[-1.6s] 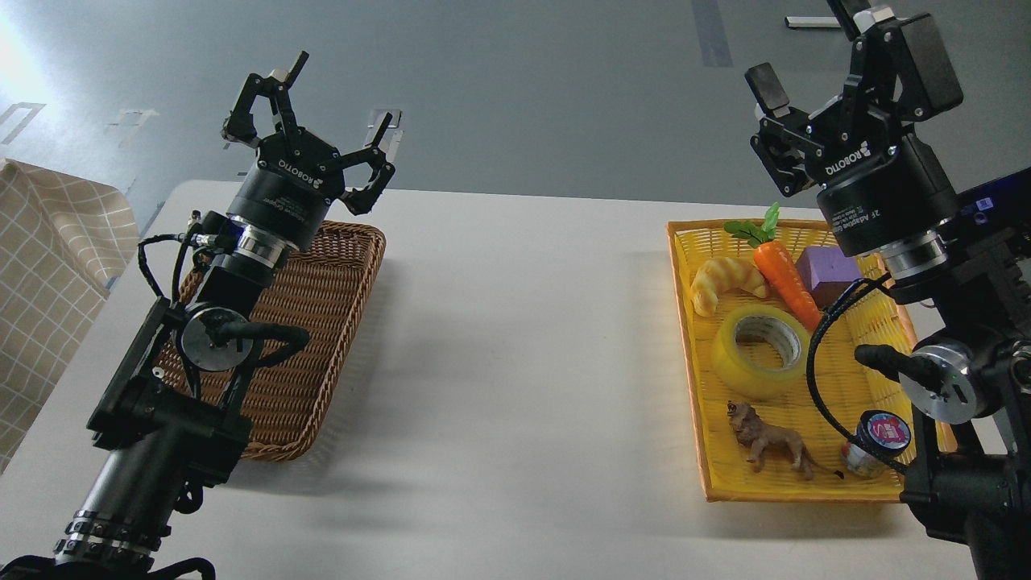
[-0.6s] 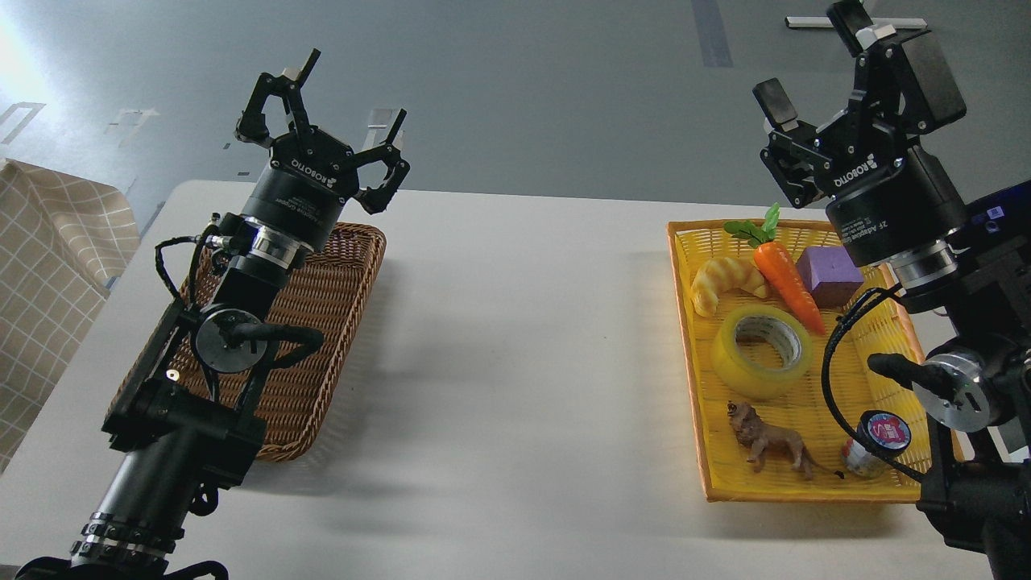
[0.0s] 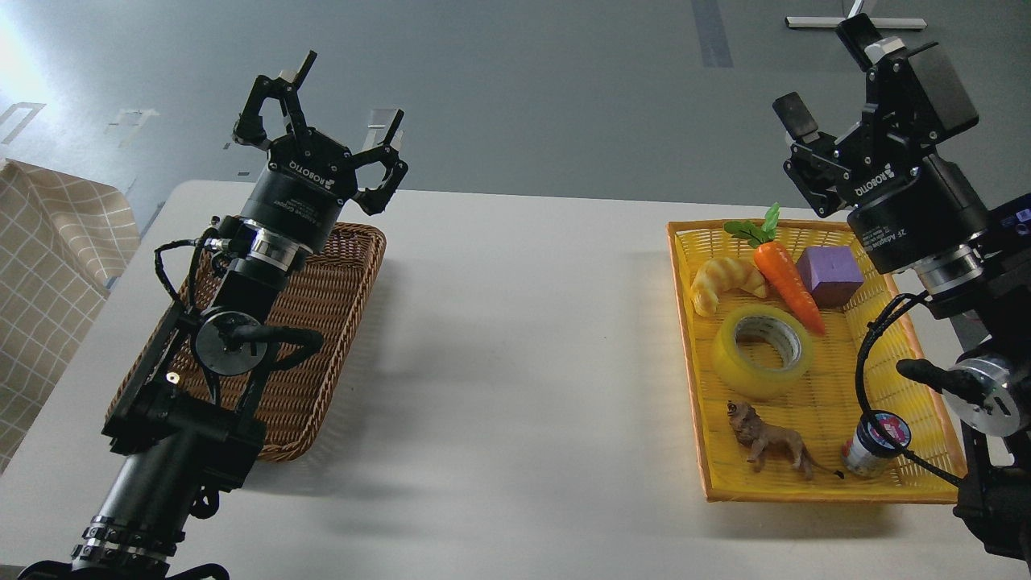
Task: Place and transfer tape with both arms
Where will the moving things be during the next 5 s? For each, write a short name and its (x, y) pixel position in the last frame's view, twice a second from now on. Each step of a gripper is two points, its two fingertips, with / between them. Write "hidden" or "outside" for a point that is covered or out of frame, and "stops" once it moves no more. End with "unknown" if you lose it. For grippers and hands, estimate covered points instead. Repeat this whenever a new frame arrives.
robot's left gripper: (309, 56)/(389, 108) (307, 55)/(388, 107) (308, 56)/(388, 108) (308, 60)/(389, 112) (307, 60)/(387, 111) (308, 63)/(388, 115) (304, 71)/(382, 122) (301, 72)/(379, 123) (297, 72)/(376, 123) (297, 75)/(375, 126) (291, 78)/(369, 127)
robot's right gripper: (848, 25)/(784, 97) (847, 27)/(784, 98) (849, 22)/(787, 93) (837, 116)/(861, 156) (857, 137)/(898, 156) (797, 255)/(858, 257) (763, 313)/(816, 326) (766, 331)/(818, 344) (787, 336)/(819, 341) (789, 340)/(817, 343) (781, 343)/(803, 344)

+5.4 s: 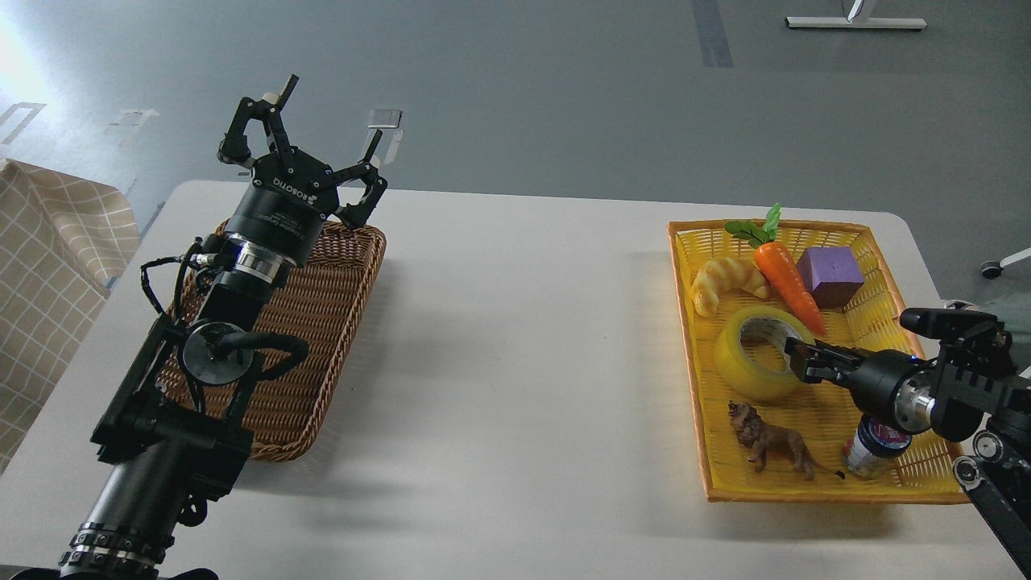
yellow tape roll: (764, 353) (757, 356) (762, 292) (699, 205) (562, 242) (500, 306) (531, 327) (566, 340) (569, 327) stops
robot's left gripper: (291, 79)/(369, 128) (291, 79)/(368, 128) (294, 83)/(370, 131) (353, 101)/(413, 162) (350, 95)/(410, 158) (331, 84)/(397, 144) (315, 77)/(383, 137) (298, 75)/(368, 134) (290, 70)/(362, 129) (308, 68)/(367, 132) (316, 58)/(367, 122)
robot's right gripper: (787, 352)/(802, 352) (786, 351)/(791, 351) (796, 274)/(801, 273) (736, 187)/(741, 186) (591, 226)/(594, 225) (525, 287)/(527, 286) (540, 313)/(543, 312) (555, 339)/(604, 318) (538, 201)/(593, 189) (535, 14)/(579, 49) outside/(693, 49)

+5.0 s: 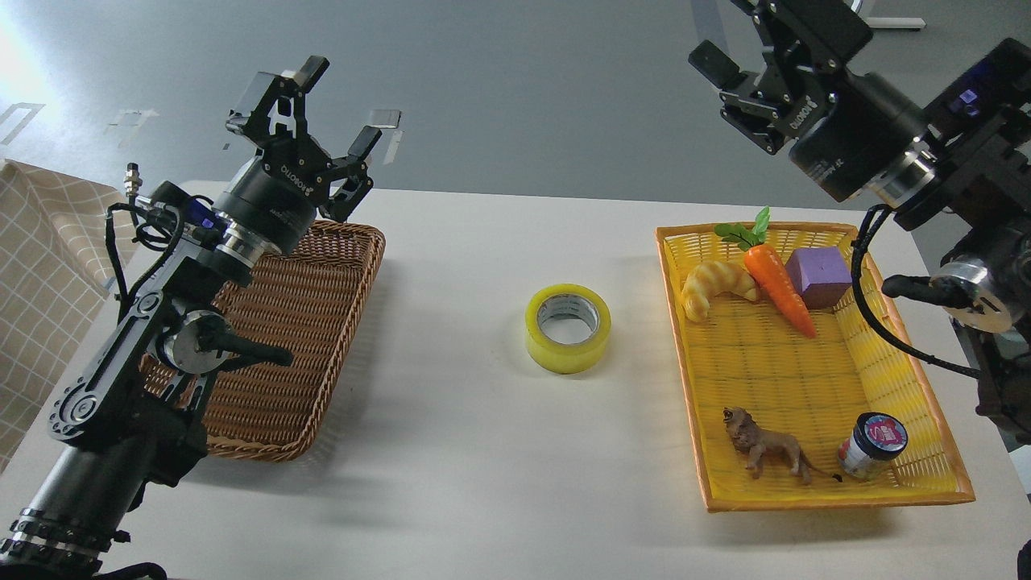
yellow tape roll: (569, 327) (569, 327) (569, 327) (569, 327) (569, 327) (569, 327) (569, 327) (569, 327) (569, 327) (569, 329) (551, 314)
robot's left gripper: (317, 58)/(367, 122) (302, 31)/(352, 92) (442, 90)/(432, 129) (584, 153)/(543, 172) (594, 257)/(538, 242) (562, 267)/(507, 255) (570, 279)/(515, 261) (571, 290)/(517, 272) (575, 298)/(527, 279) (565, 309)/(553, 303) (561, 307)/(552, 304)
robot's right gripper: outside/(696, 50) outside/(885, 40) outside/(947, 28) outside outside outside outside outside outside outside outside

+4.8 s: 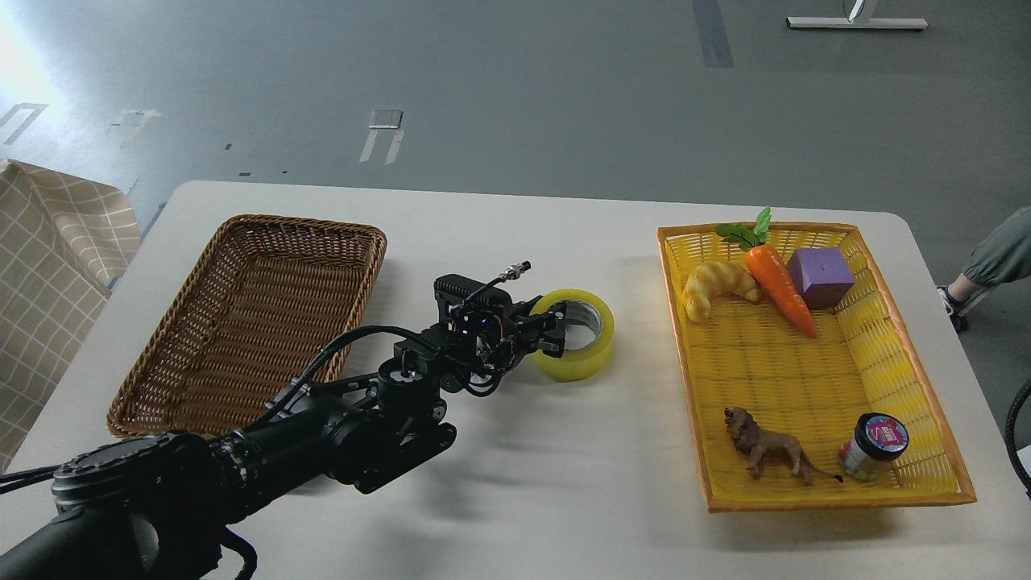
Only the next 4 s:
yellow tape roll: (570, 333) (517, 280) (465, 227) (365, 195) (304, 244) (244, 294) (238, 314) stops
robot's left gripper: (561, 311)/(550, 307) (580, 277)/(574, 275) (556, 222)/(549, 219) (348, 168)/(341, 164) (230, 234)/(220, 229) (230, 275)/(215, 266) (243, 288)/(188, 265) (257, 162)/(210, 170) outside/(335, 36)
robot's right gripper: outside outside outside outside outside outside outside outside outside/(1016, 116)

